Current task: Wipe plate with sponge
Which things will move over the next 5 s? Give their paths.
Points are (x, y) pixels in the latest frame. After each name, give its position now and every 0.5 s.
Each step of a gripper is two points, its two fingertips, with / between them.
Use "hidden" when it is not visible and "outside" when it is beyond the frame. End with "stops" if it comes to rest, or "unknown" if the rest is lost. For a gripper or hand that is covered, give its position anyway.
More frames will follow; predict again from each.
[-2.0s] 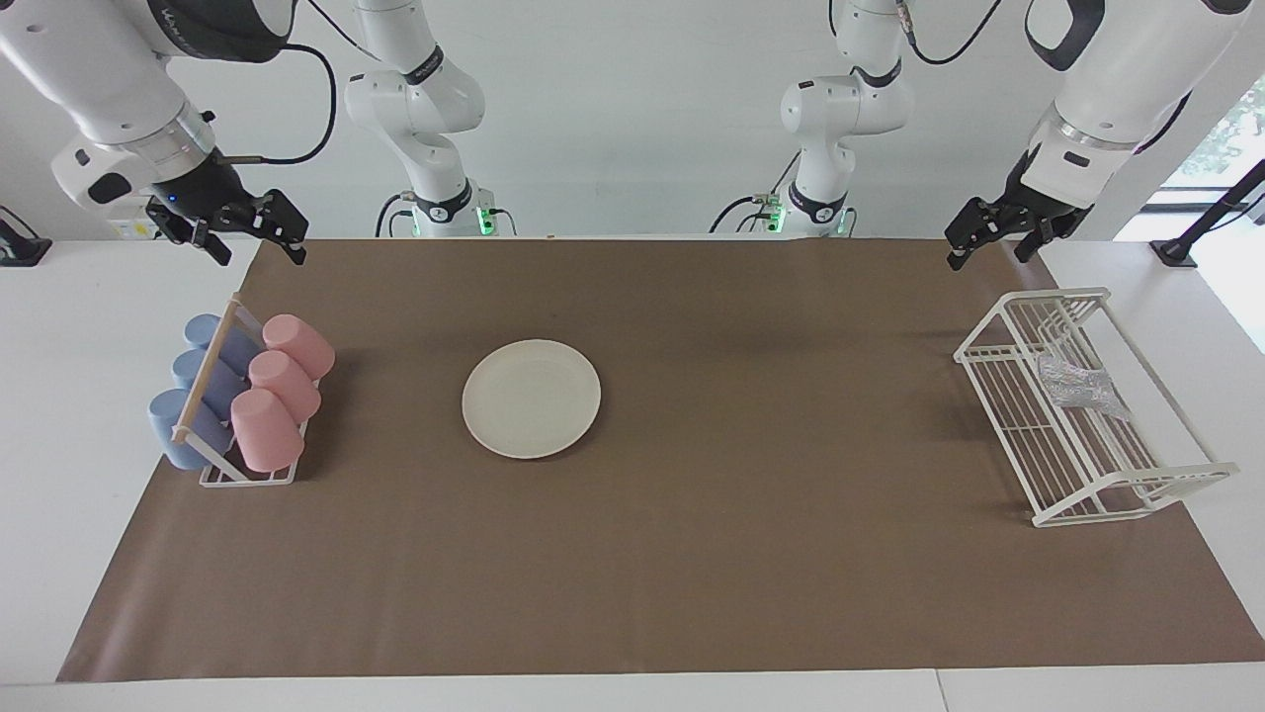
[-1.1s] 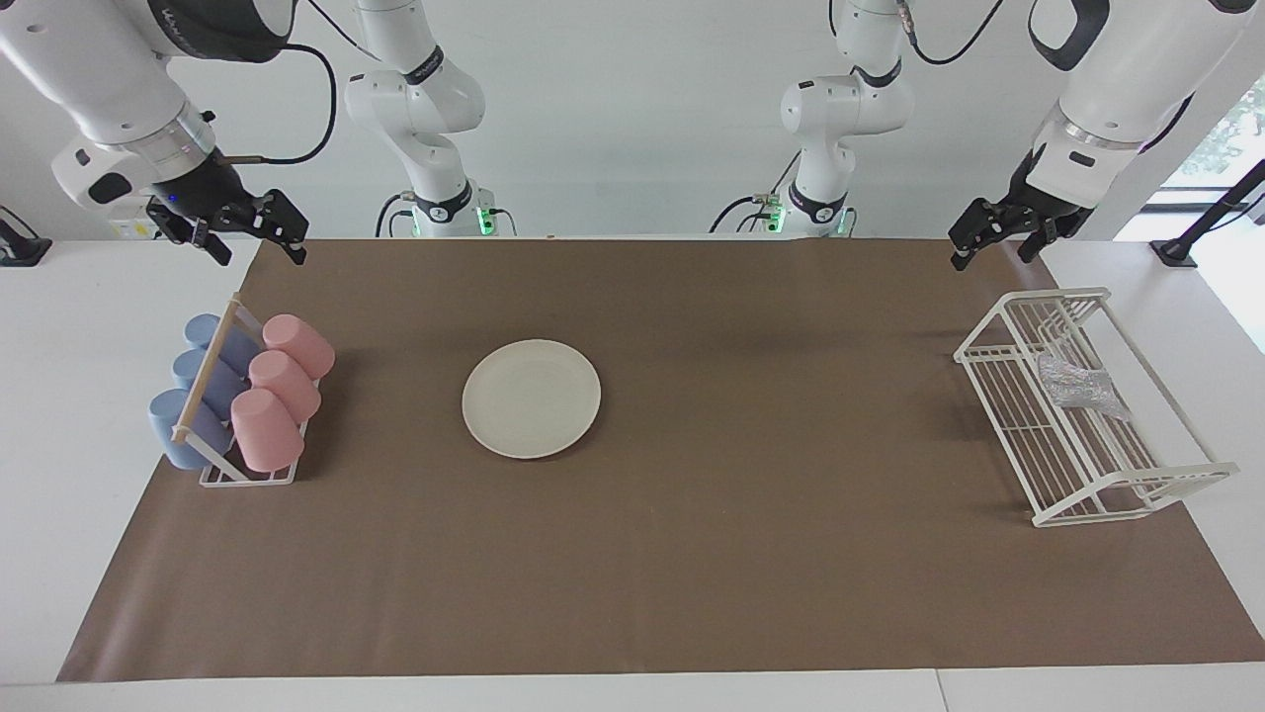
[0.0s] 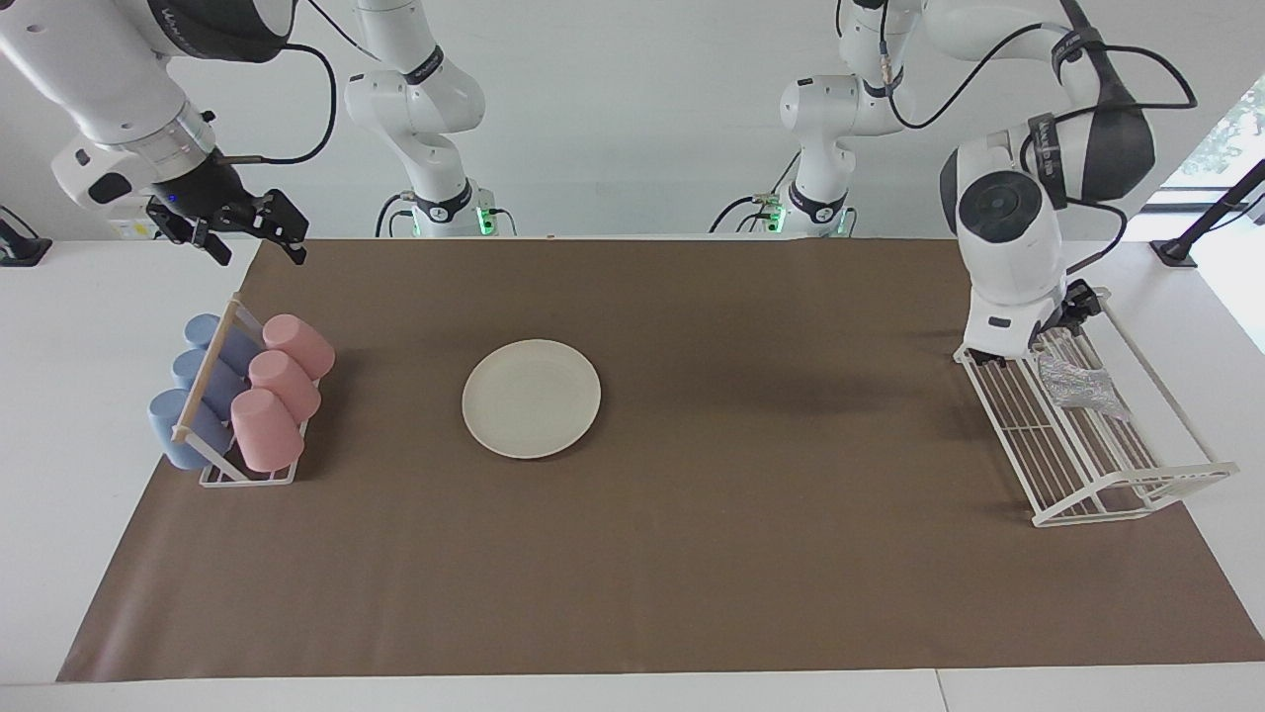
silvery mesh sponge: (1079, 386) (1079, 386) (1079, 386) (1082, 388) (1085, 391) (1086, 385) (1037, 361) (909, 336) (845, 317) (756, 289) (702, 277)
robot's left gripper: (1005, 360)/(1072, 331) (1013, 394)/(1080, 368) (1021, 393)/(1078, 371) (1043, 387)/(1068, 378) (1057, 383)/(1060, 382) (1085, 368)/(1089, 367) (996, 341)/(999, 340) (909, 318)/(911, 318) (835, 286)/(836, 287) (777, 268)/(777, 270) (720, 254)/(720, 256)
robot's right gripper: (229, 260)/(299, 260) (229, 260)/(299, 260) (229, 260)/(299, 260) (255, 257)/(326, 256) (266, 245)/(316, 274) (287, 250)/(311, 293) (303, 246)/(324, 291) (360, 264)/(369, 311) (403, 258)/(410, 305) (437, 262)/(437, 308) (512, 257)/(522, 302)

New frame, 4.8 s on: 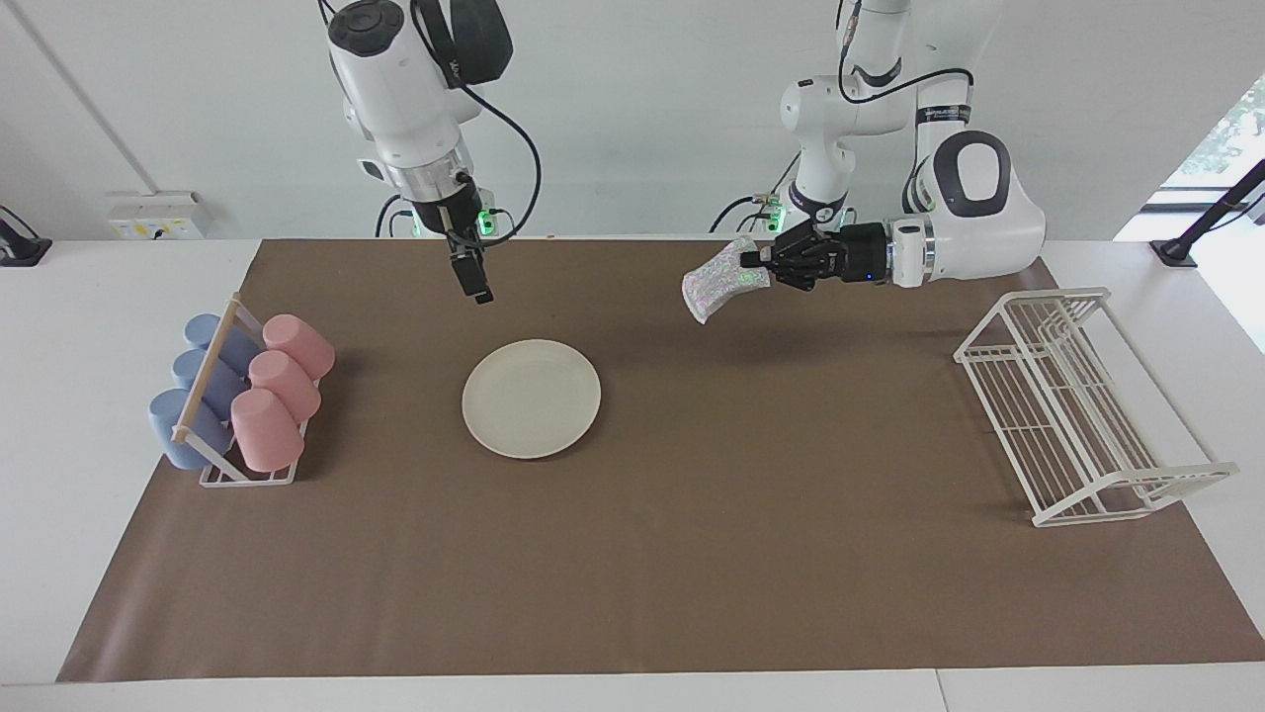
silvery mesh sponge: (723, 281) (669, 271) (661, 272) (658, 273) (658, 273) (658, 273) (657, 273) (638, 284) (612, 304) (564, 351) (520, 391)
robot's left gripper: (742, 260)/(742, 262) (691, 251)/(691, 253) (677, 252)/(677, 255) (677, 253)/(677, 256) (677, 254)/(677, 256) (677, 254)/(677, 256) (677, 254)/(677, 255) (677, 247)/(678, 262) (709, 238)/(709, 279) (776, 264)/(784, 300) (828, 266)/(855, 292)
robot's right gripper: (482, 255)/(491, 300) (560, 259)/(578, 301) (599, 241)/(621, 282) (615, 254)/(634, 292) (630, 258)/(648, 297) (638, 255)/(655, 292) (647, 274)/(650, 283) (643, 277)/(645, 282) (598, 311)/(599, 316) (525, 381)/(524, 386) (511, 391)/(511, 395)

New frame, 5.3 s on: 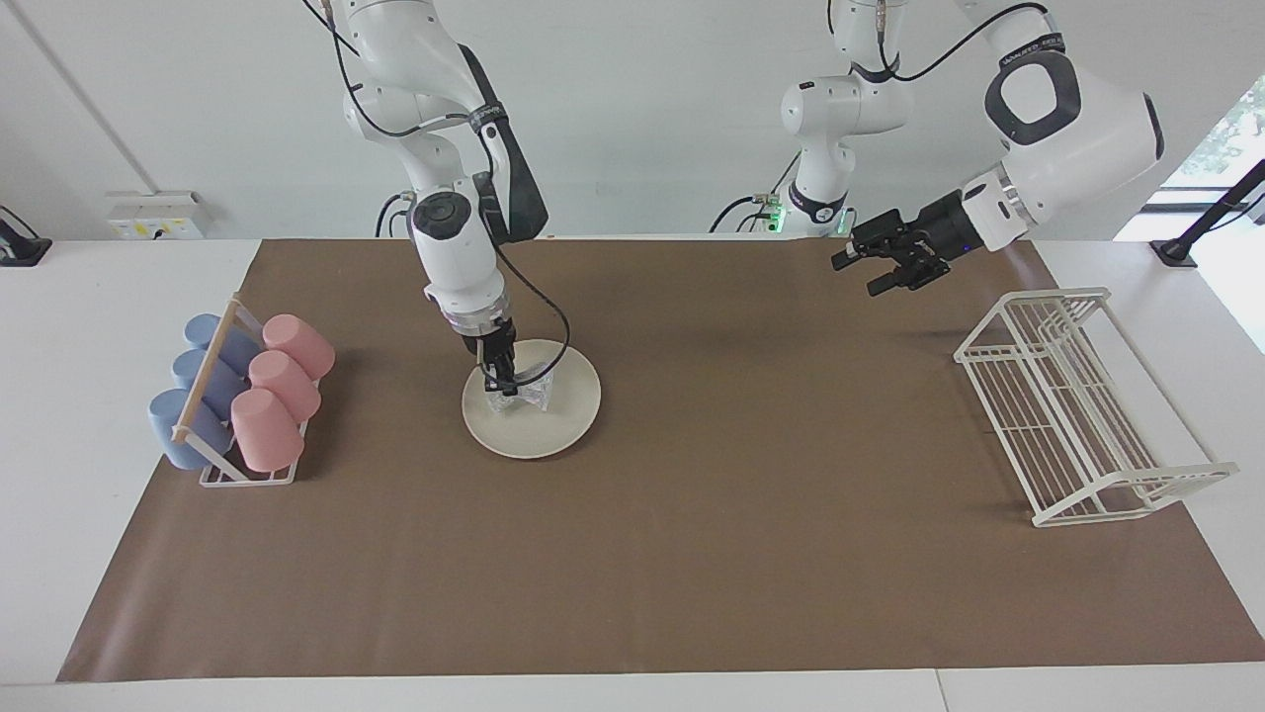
silvery mesh sponge: (520, 392) (524, 405) (566, 397) (549, 399) (505, 411) (523, 404) (559, 392) (544, 407) (509, 420) (531, 402) (546, 395)
robot's left gripper: (853, 262)/(894, 283) (883, 248)/(942, 255) (913, 226)/(978, 226) (923, 223)/(987, 222) (924, 223)/(988, 222) (922, 209)/(987, 208) (919, 190)/(983, 189) (919, 188)/(983, 187) (920, 186)/(984, 185) (922, 183)/(986, 182) (922, 159)/(987, 158)
robot's right gripper: (513, 393)/(512, 398) (515, 403)/(515, 408) (569, 394)/(569, 398) (544, 404)/(543, 408) (487, 416)/(485, 420) (505, 408)/(504, 412) (565, 388)/(564, 393) (535, 413)/(534, 417) (501, 426)/(500, 430) (525, 398)/(524, 402) (550, 388)/(549, 392)

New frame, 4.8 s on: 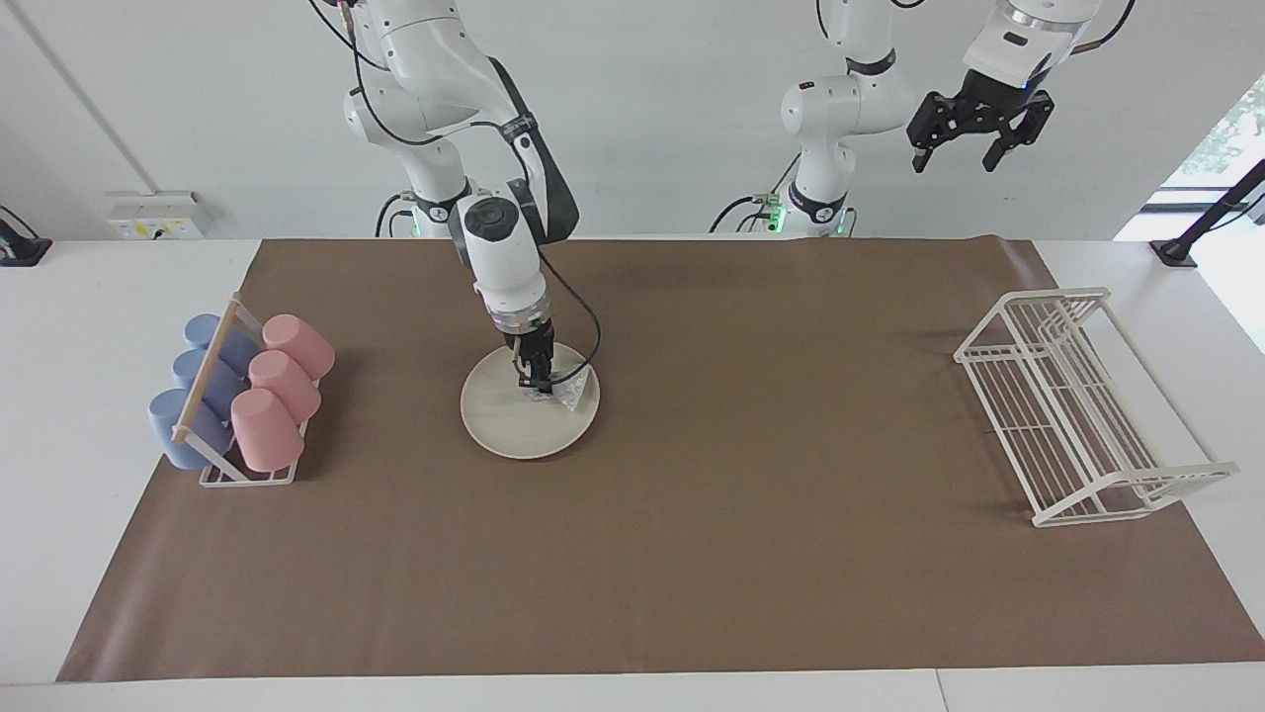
silvery mesh sponge: (555, 390) (531, 405) (517, 408) (534, 380) (580, 336) (614, 294) (607, 277) (601, 267) stops
robot's left gripper: (922, 166)/(987, 164) (934, 159)/(998, 156) (935, 161)/(1000, 158) (934, 163)/(1000, 160) (934, 162)/(997, 162) (864, 201)/(902, 218) (821, 240)/(840, 265) (739, 252)/(744, 282) (639, 249)/(654, 279) (628, 247)/(641, 273) (625, 250)/(636, 270)
robot's right gripper: (548, 388)/(547, 392) (534, 403)/(533, 407) (509, 410)/(508, 414) (529, 372)/(529, 377) (580, 329)/(580, 334) (607, 295)/(607, 300) (592, 264)/(592, 269) stops

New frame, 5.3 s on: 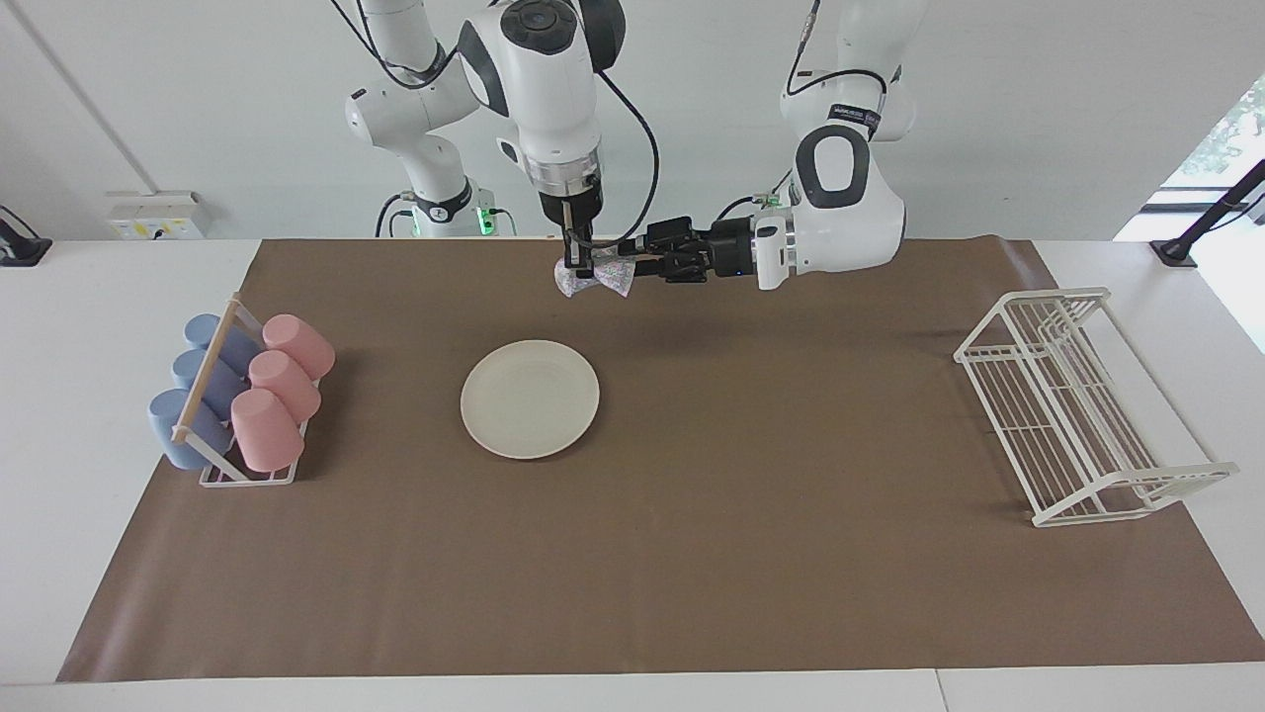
silvery mesh sponge: (595, 273) (597, 273) (597, 273) (610, 274) (664, 290) (743, 304) (831, 307) (953, 300) (1055, 319) (1105, 352) (1100, 378)
robot's left gripper: (621, 247)/(632, 267) (621, 255)/(623, 259) (622, 256)/(623, 257) (628, 256)/(628, 258) (687, 272)/(688, 273) (762, 281)/(764, 282) (852, 285)/(855, 285) (946, 271)/(949, 270) (1030, 299)/(1033, 297) (1087, 344)/(1091, 342) (1063, 374)/(1066, 373)
robot's right gripper: (586, 271)/(586, 276) (586, 271)/(586, 276) (586, 271)/(586, 277) (563, 254)/(560, 290) (444, 260)/(459, 309) (321, 257)/(358, 293) (312, 263)/(370, 274) (292, 281)/(358, 283) (292, 297)/(358, 298) (282, 300)/(347, 302) (288, 290)/(354, 292)

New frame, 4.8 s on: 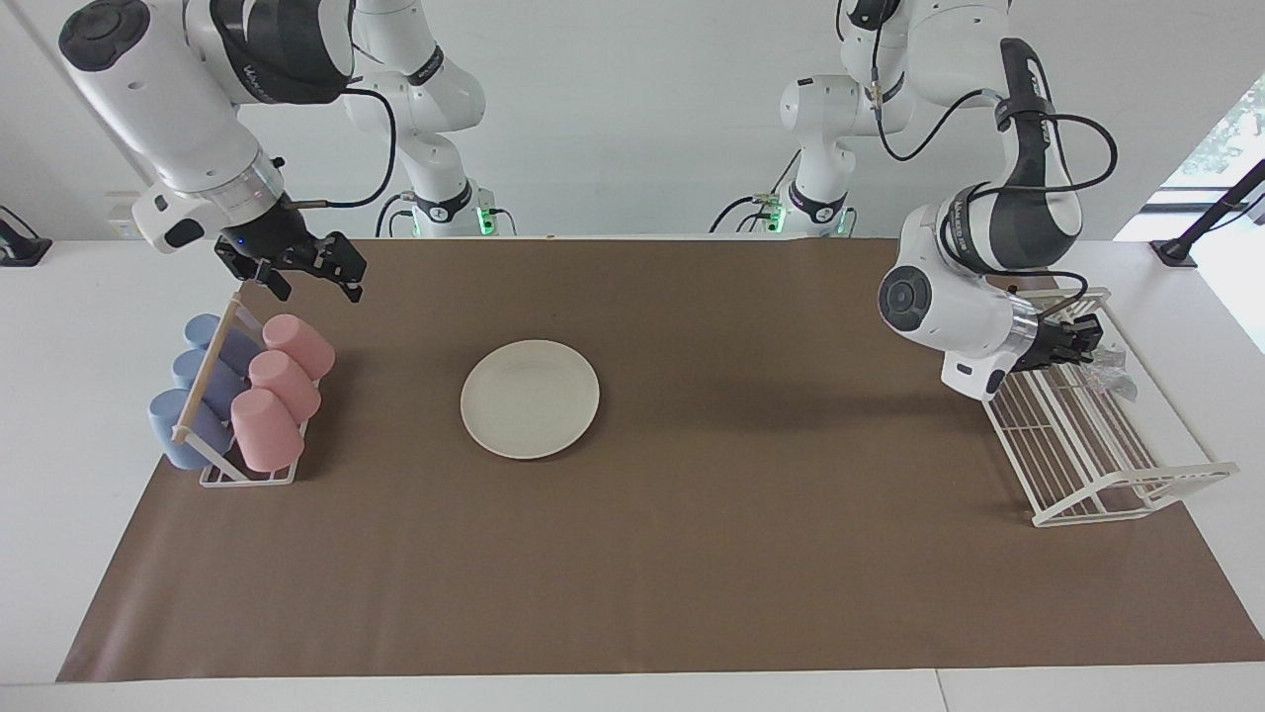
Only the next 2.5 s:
silvery mesh sponge: (1109, 370) (1086, 390) stops
robot's left gripper: (1069, 370)/(1072, 369) (1060, 381)/(1063, 380) (1035, 393)/(1067, 381) (1001, 395)/(1065, 370) (988, 376)/(1054, 347) (1006, 328)/(1059, 304)
robot's right gripper: (289, 292)/(355, 294) (279, 291)/(345, 293) (262, 291)/(328, 293) (248, 296)/(317, 295) stops

